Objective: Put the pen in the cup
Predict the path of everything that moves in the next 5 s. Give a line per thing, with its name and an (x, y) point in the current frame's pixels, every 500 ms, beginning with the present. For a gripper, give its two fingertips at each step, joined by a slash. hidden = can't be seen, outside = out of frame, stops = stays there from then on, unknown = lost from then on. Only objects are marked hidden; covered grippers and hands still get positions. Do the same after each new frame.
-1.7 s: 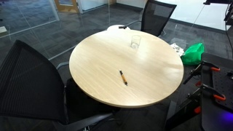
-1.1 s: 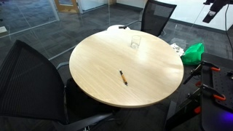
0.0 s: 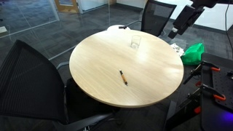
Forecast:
gripper: (178, 33)/(171, 37) (174, 34)/(165, 37) (156, 46)/(144, 47) (143, 58)/(131, 62) (137, 66)/(125, 70) (134, 69)/(122, 72) (132, 68)/(120, 71) (130, 69)/(119, 73) (128, 70)/(117, 74) (124, 72)/(118, 74) (125, 73)/(118, 75)

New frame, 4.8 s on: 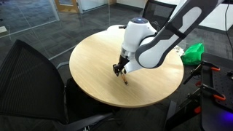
orange and black pen: (123, 78) (123, 78) (124, 78) (128, 69) (132, 59) (137, 48) (141, 40) (142, 33) (140, 28) hidden hidden
gripper: (125, 72)/(118, 75) (125, 74)/(120, 76) (123, 75)/(122, 76) (123, 75)/(121, 75) (125, 66)/(123, 67) (136, 47)/(134, 47) (142, 33)/(140, 34) (142, 34)/(140, 34) (141, 26)/(139, 26) (144, 19)/(142, 18) (151, 14)/(149, 13)

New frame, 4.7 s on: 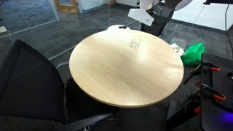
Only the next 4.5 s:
gripper: (146, 17)/(145, 16) (152, 14)/(151, 13) (150, 20)/(149, 19) (148, 23)/(146, 23) (144, 26)/(142, 26) (139, 29)/(138, 29) (141, 31)/(135, 29) (143, 29)/(133, 27) (146, 20)/(136, 17) (149, 18)/(138, 14)

